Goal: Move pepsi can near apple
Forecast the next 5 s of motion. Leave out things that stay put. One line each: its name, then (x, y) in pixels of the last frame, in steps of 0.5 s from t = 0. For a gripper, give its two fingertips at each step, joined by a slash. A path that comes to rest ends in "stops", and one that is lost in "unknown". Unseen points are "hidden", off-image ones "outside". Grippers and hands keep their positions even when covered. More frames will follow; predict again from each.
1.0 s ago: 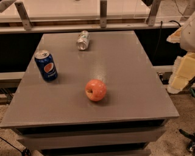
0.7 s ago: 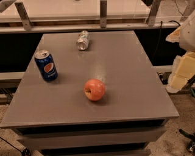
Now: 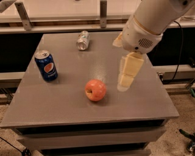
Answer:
robot gripper: (122, 89)/(113, 44) (103, 89)/(94, 44) (94, 81)/(87, 37) (87, 70)/(85, 31) (83, 66)/(83, 30) (75, 66)/(76, 28) (64, 64)/(62, 26) (55, 65)/(50, 27) (48, 68)/(43, 32) (44, 66)/(39, 46) (47, 64)/(41, 50)

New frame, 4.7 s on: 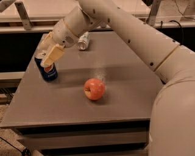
blue Pepsi can: (46, 66) (51, 64) (56, 62) (64, 60) (76, 59) (84, 61) (88, 62) (89, 63) (86, 61) (84, 60) (83, 60)
robot gripper: (43, 65)/(37, 51) (49, 63)/(43, 50) (56, 62)/(48, 49) (64, 60)/(57, 48) (77, 58)/(70, 46) (86, 61)/(78, 48) (91, 62)/(82, 49) (93, 63)/(82, 50) (91, 62)/(80, 48) (89, 60)/(78, 48) (87, 61)/(77, 48)

